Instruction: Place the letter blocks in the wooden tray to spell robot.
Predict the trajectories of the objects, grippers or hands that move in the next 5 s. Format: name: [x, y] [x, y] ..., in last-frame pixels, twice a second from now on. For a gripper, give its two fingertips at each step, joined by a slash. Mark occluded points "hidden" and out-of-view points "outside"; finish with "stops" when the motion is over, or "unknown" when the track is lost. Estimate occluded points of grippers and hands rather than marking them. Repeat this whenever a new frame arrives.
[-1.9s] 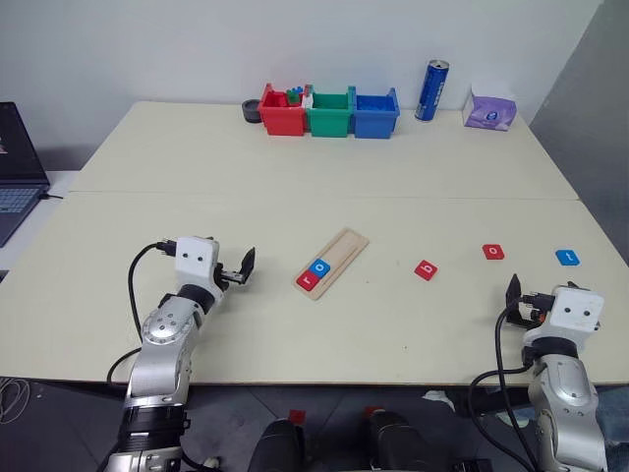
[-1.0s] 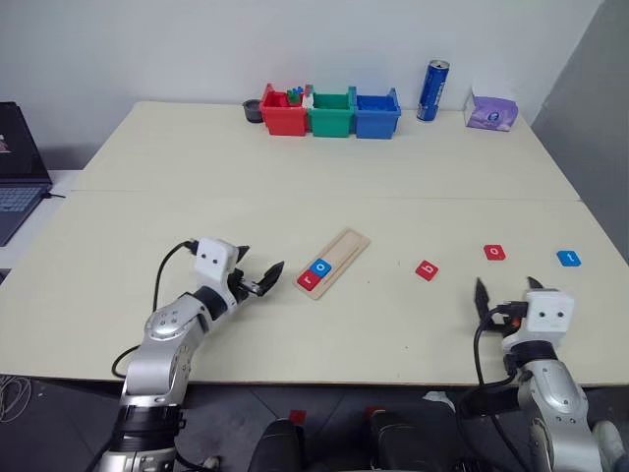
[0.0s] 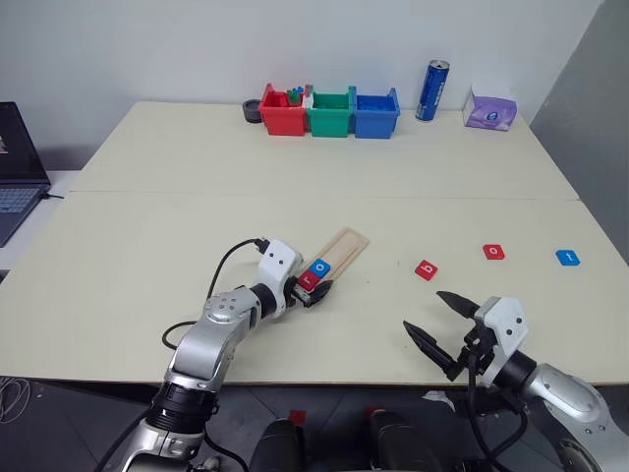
wooden tray: [331, 264] [333, 264] [335, 264] [345, 273] [367, 295] [389, 318] [394, 323] stops
red letter r block: [308, 280] [310, 280] [312, 279] [319, 285] [334, 298] [350, 312] [355, 315] stops
blue letter o block: [319, 267] [321, 267] [323, 267] [332, 275] [351, 294] [371, 313] [377, 317] stops
left gripper: [304, 262]/[333, 280] [306, 264]/[334, 283] [309, 266]/[334, 285] [318, 272]/[338, 294] [340, 284]/[350, 314] [362, 297]/[361, 334] [371, 301]/[368, 342] [367, 299]/[364, 342] [338, 270]/[346, 312] [313, 266]/[322, 309] [309, 274]/[316, 318]
right gripper: [403, 321]/[435, 292] [401, 325]/[433, 295] [399, 329]/[431, 299] [405, 336]/[438, 305] [425, 352]/[456, 317] [444, 367]/[474, 330] [447, 366]/[478, 328] [449, 344]/[479, 308] [426, 297]/[454, 271] [413, 282]/[439, 262] [418, 276]/[434, 264]

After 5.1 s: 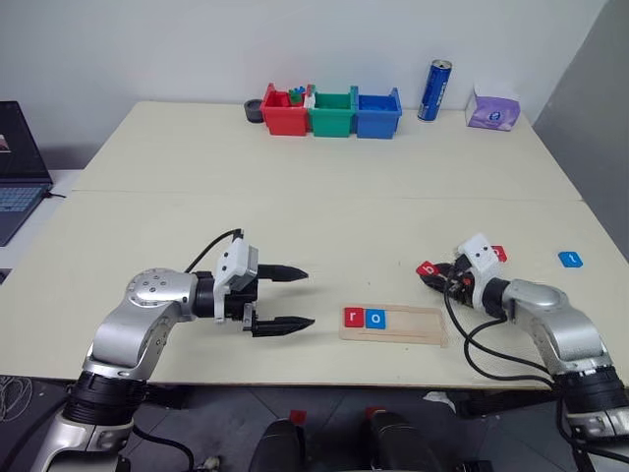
red letter b block: [428, 270] [484, 324] [488, 322] [488, 322] [487, 322] [468, 320] [403, 315] [400, 318] stops
left gripper: [309, 275]/[316, 321] [318, 286]/[319, 336] [324, 286]/[326, 335] [328, 285]/[331, 333] [328, 284]/[332, 332] [322, 287]/[327, 335] [310, 292]/[313, 340] stops
right gripper: [420, 275]/[433, 265] [473, 327]/[494, 323] [478, 299]/[530, 295] [467, 326]/[493, 294] [474, 339]/[486, 306] [465, 331]/[469, 311] [400, 326]/[404, 303] [398, 330]/[401, 307] [397, 331]/[398, 307] [396, 334]/[399, 300] [403, 330]/[410, 292]

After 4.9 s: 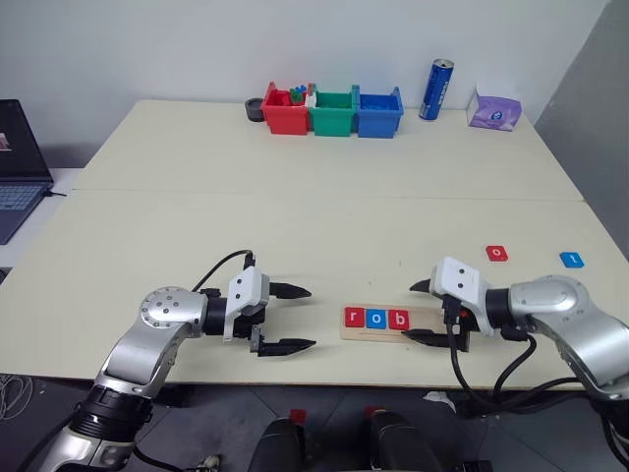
red letter b block: [398, 320] [397, 319] [396, 319] [387, 318] stops
red letter o block: [493, 252] [493, 252] [493, 252] [493, 252] hidden [493, 252] [493, 252] [485, 282] [477, 321] stops
right gripper: [401, 332]/[409, 288] [410, 319]/[414, 306] [408, 317]/[409, 314] [402, 310]/[405, 305] [429, 272]/[446, 257] [463, 251]/[505, 249] [477, 252]/[508, 251] [474, 285]/[497, 282] [466, 327]/[489, 319] [468, 332]/[486, 313] [469, 338]/[483, 307]

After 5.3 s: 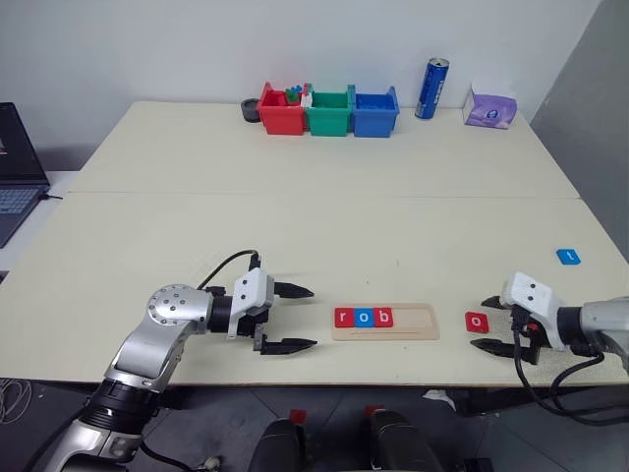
red letter o block: [477, 323] [444, 318] [416, 316] [409, 318] [408, 317] [406, 317] [405, 317] [405, 317] [405, 318] [401, 318] [395, 318]
right gripper: [470, 341]/[481, 304] [438, 331]/[443, 305] [412, 328]/[414, 305] [406, 329]/[407, 306] [404, 334]/[405, 300] [404, 318]/[407, 286] [403, 302]/[406, 290] [401, 302]/[403, 298] [417, 311]/[418, 308] [427, 313]/[430, 307] [427, 307]/[430, 297]

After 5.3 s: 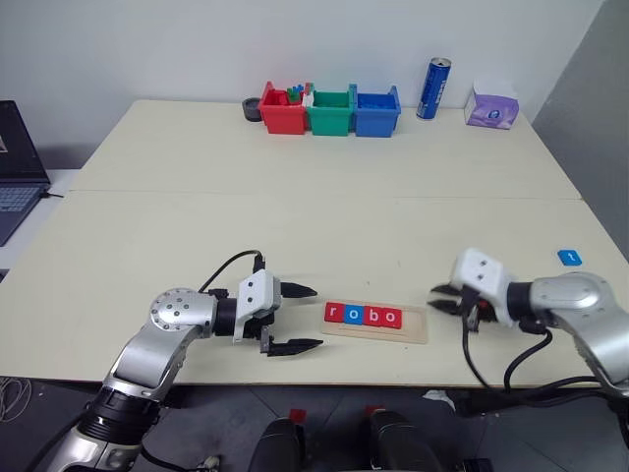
blue letter t block: [568, 258] hidden [567, 255] [567, 254] [555, 261] [508, 296] [480, 313] [481, 314] [484, 315] [483, 318] [428, 324]
right gripper: [427, 303]/[430, 290] [514, 253]/[559, 244] [541, 245]/[583, 244] [543, 252]/[579, 250] [542, 263]/[567, 260] [496, 297]/[522, 294] [458, 309]/[496, 306] [459, 309]/[491, 299] [468, 324]/[482, 300] [471, 326]/[476, 308] [416, 334]/[420, 312]

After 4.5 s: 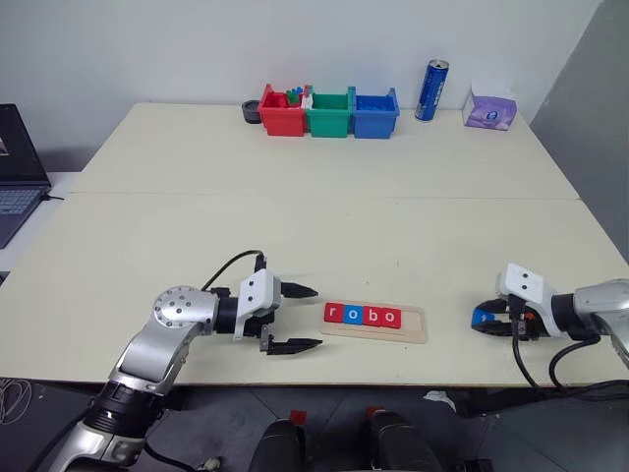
blue letter t block: [483, 318] [428, 324] [413, 317] stops
left gripper: [319, 294]/[323, 341] [319, 294]/[324, 341] [320, 294]/[324, 342] [319, 293]/[324, 340] [320, 293]/[325, 341] [320, 295]/[325, 343] [319, 295]/[324, 343] [319, 295]/[324, 343] [318, 295]/[322, 343] [314, 296]/[319, 342] [304, 292]/[312, 336]
right gripper: [471, 326]/[476, 308] [416, 334]/[420, 312] [402, 327]/[406, 305] [401, 329]/[404, 308] [398, 340]/[403, 301] [392, 337]/[398, 309] [393, 336]/[398, 323] [397, 336]/[399, 327] [403, 334]/[405, 328] [414, 331]/[416, 326] [424, 327]/[427, 317]

